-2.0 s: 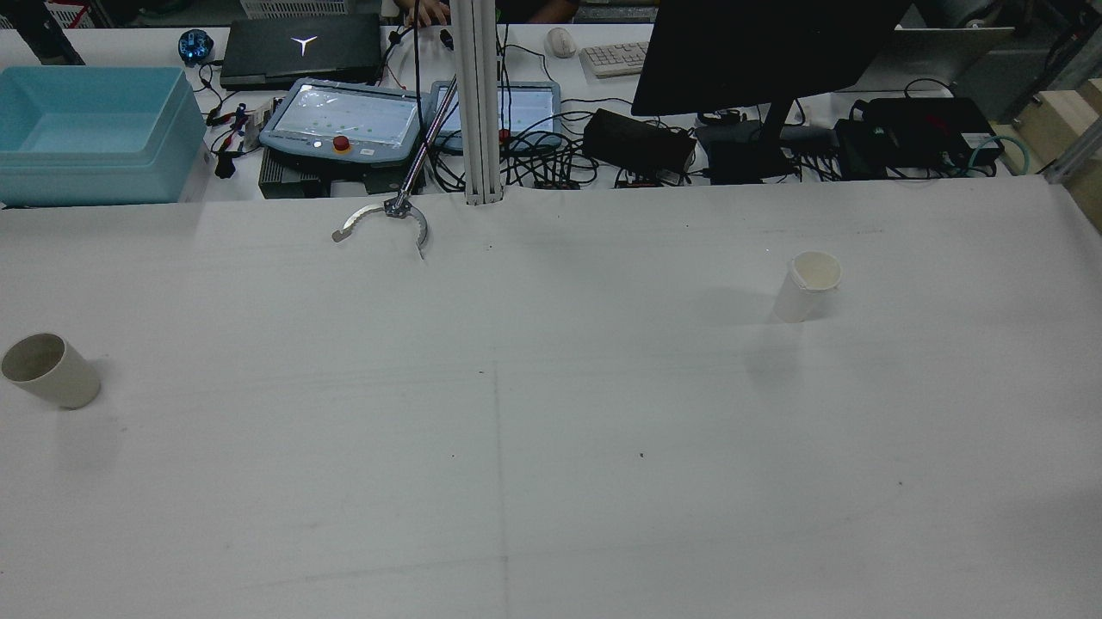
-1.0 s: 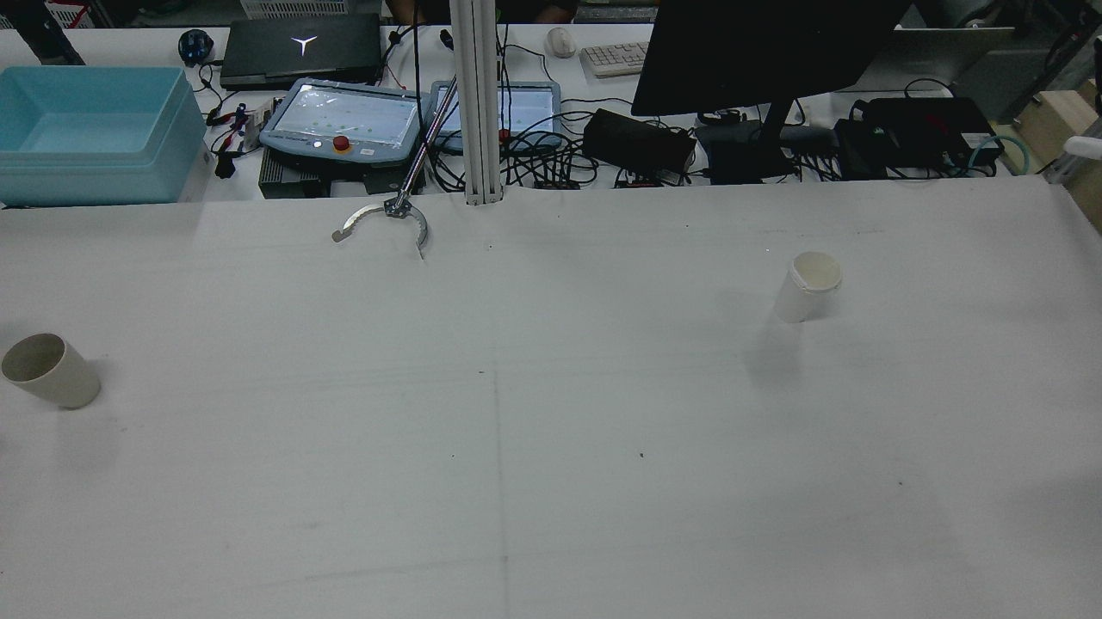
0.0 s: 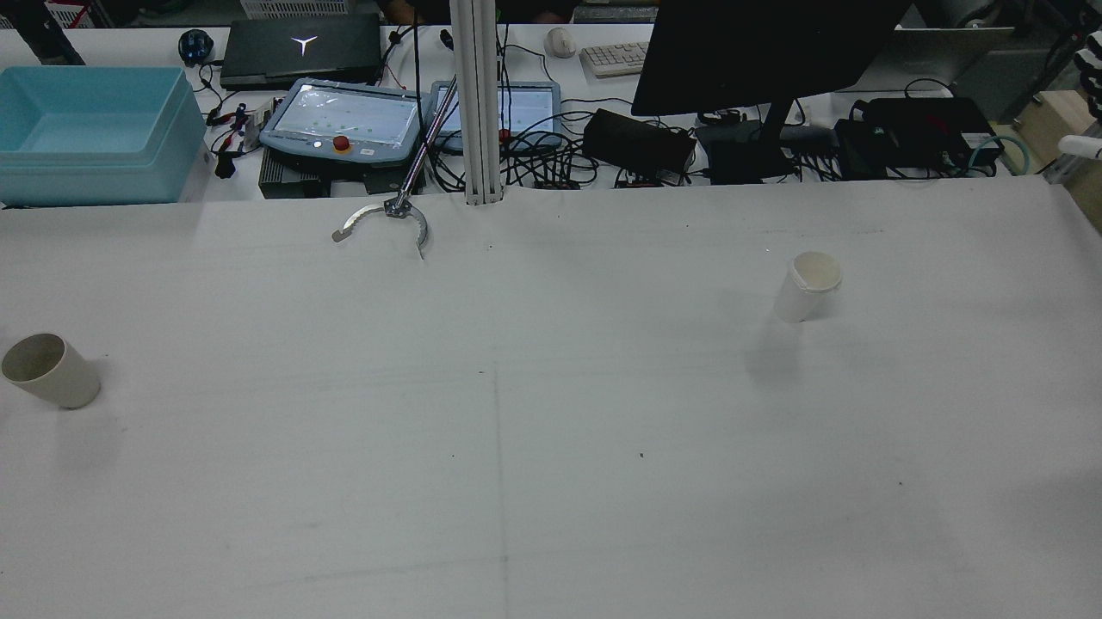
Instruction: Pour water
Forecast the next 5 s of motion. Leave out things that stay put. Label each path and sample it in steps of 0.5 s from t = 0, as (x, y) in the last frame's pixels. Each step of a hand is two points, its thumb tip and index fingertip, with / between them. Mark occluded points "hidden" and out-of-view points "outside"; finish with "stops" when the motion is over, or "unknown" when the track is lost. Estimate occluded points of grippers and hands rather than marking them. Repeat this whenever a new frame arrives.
left robot hand: outside outside outside (7, 439)/(17, 294) (40, 439)/(51, 301) (60, 421)/(68, 297) (68, 416)/(79, 294) (72, 413)/(81, 296) (68, 419)/(81, 297) (67, 421)/(84, 303) (66, 423)/(87, 309)

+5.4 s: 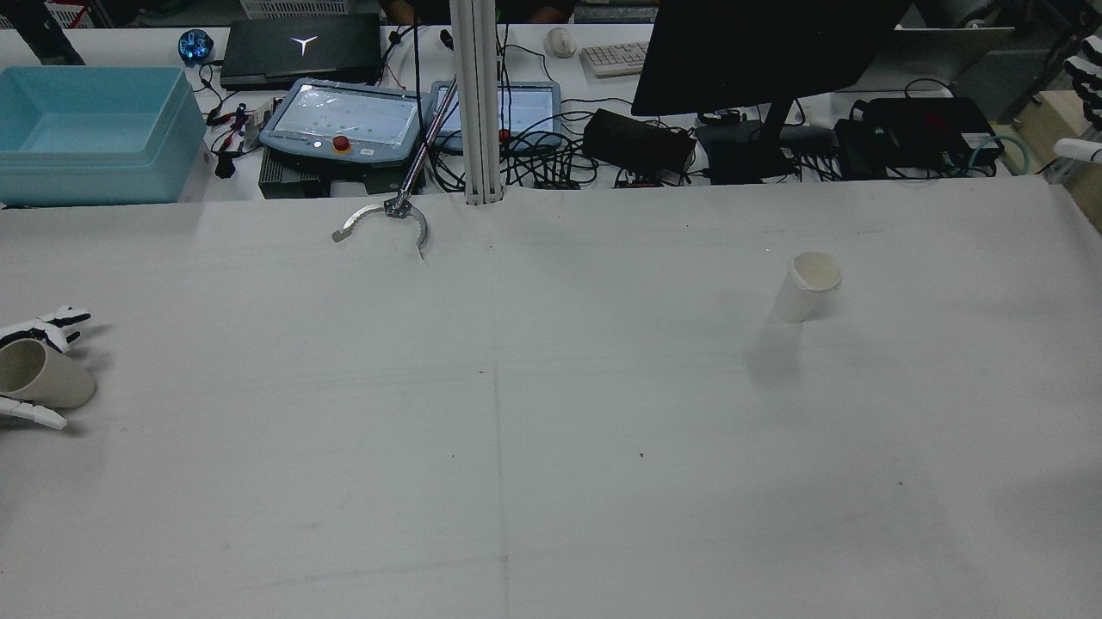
beige paper cup: (40, 375) (34, 373) (29, 370) (14, 349) (0, 327) hidden hidden hidden hidden hidden hidden
left robot hand: (65, 425)/(90, 313) (61, 414)/(87, 311) (57, 404)/(85, 308) (29, 377)/(49, 287) (0, 353)/(9, 266) (0, 356)/(5, 268) outside outside outside outside outside
right robot hand: (1054, 148)/(1073, 41) (1052, 145)/(1070, 40) (1049, 142)/(1067, 38) (987, 191)/(996, 94) (904, 248)/(907, 160) (846, 263)/(857, 178) (822, 281)/(834, 202) (802, 294)/(814, 220) (789, 306)/(797, 234) stops

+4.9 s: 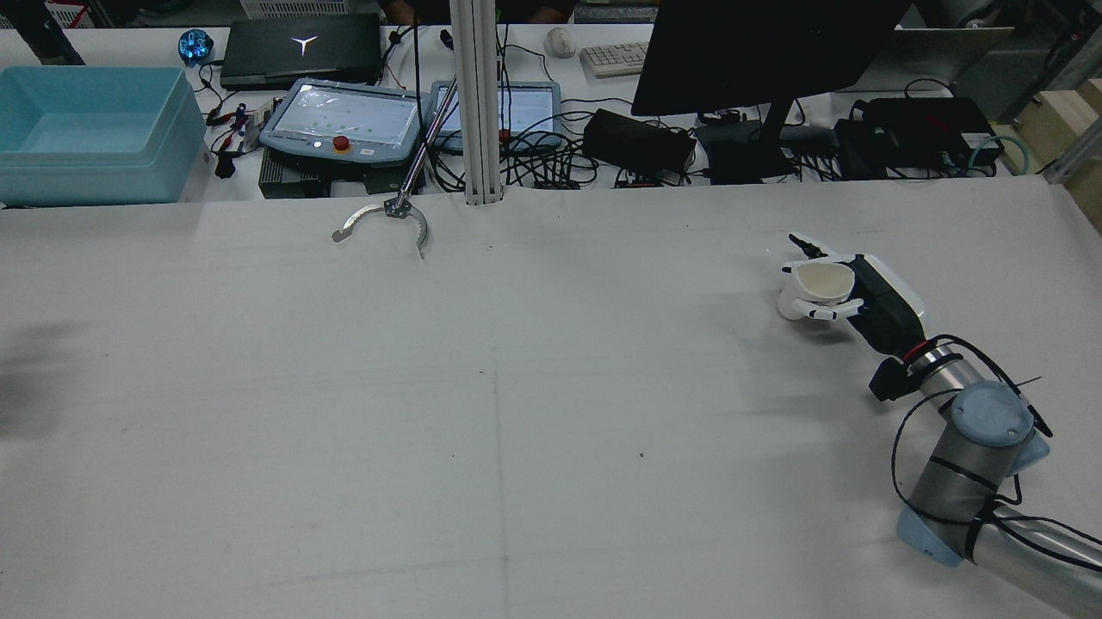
beige paper cup: hidden hidden (0, 368) (0, 369) hidden hidden hidden hidden hidden hidden (88, 284)
white paper cup: (814, 291) (823, 273) (827, 259) (836, 270) (844, 286) (842, 288) (835, 286) (835, 285) (836, 271) (834, 253) (830, 239)
left robot hand: outside outside (0, 409)/(60, 303) (0, 409)/(55, 303) (0, 399)/(39, 295) (0, 388)/(26, 287) (0, 384)/(21, 284) (0, 383)/(21, 284) (0, 383)/(22, 284) (42, 360)/(79, 265) (109, 322)/(171, 236)
right robot hand: (794, 304)/(790, 236) (798, 288)/(793, 222) (804, 278)/(793, 209) (812, 286)/(804, 223) (818, 297)/(812, 243) (816, 299)/(810, 249) (810, 299)/(808, 253) (808, 299)/(808, 253) (808, 286)/(804, 239) (804, 268)/(798, 219) (797, 255)/(794, 203)

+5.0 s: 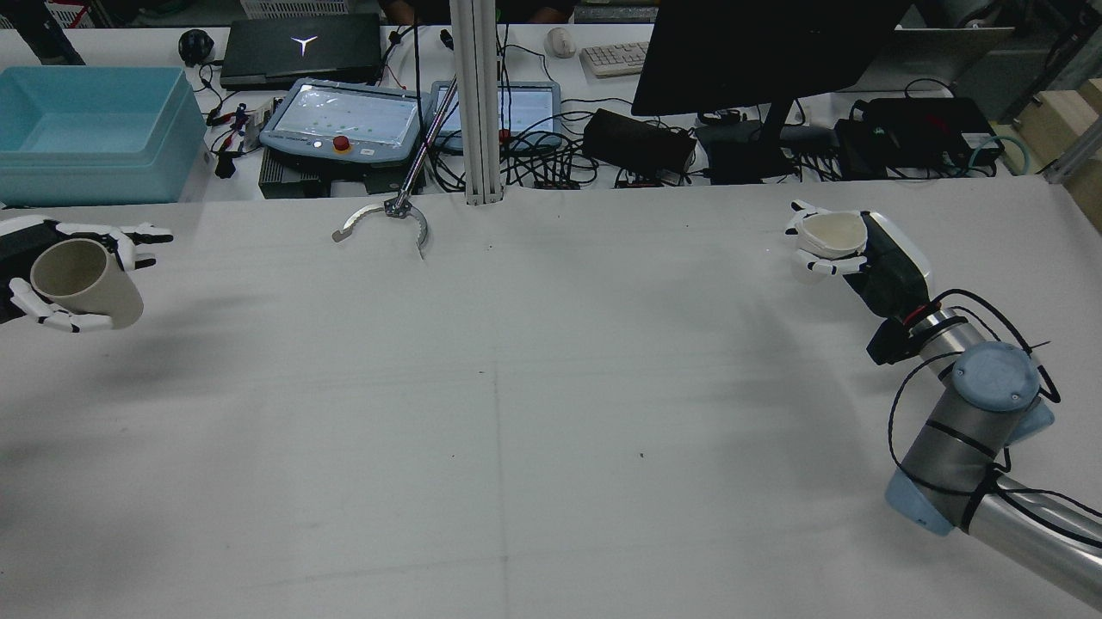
beige paper cup: (88, 284) (251, 326) (309, 342) (417, 373) (480, 393) (493, 397) (502, 401) (500, 398) (424, 350) (296, 315) (172, 309)
white paper cup: (830, 239) (820, 228) (812, 224) (762, 229) (692, 239) (614, 265) (582, 294) (593, 283) (674, 263) (746, 289) (778, 346)
left robot hand: (110, 322)/(172, 236) (267, 365)/(327, 289) (324, 384)/(381, 309) (429, 419)/(483, 343) (491, 439)/(544, 363) (503, 443)/(557, 367) (511, 446)/(566, 370) (508, 443)/(563, 366) (436, 393)/(490, 316) (313, 356)/(367, 276) (193, 349)/(247, 265)
right robot hand: (797, 254)/(794, 203) (786, 245)/(782, 193) (777, 239)/(771, 188) (727, 247)/(718, 194) (670, 267)/(649, 183) (617, 302)/(573, 171) (602, 325)/(545, 169) (615, 316)/(566, 158) (665, 292)/(660, 182) (720, 283)/(738, 209) (759, 290)/(771, 223)

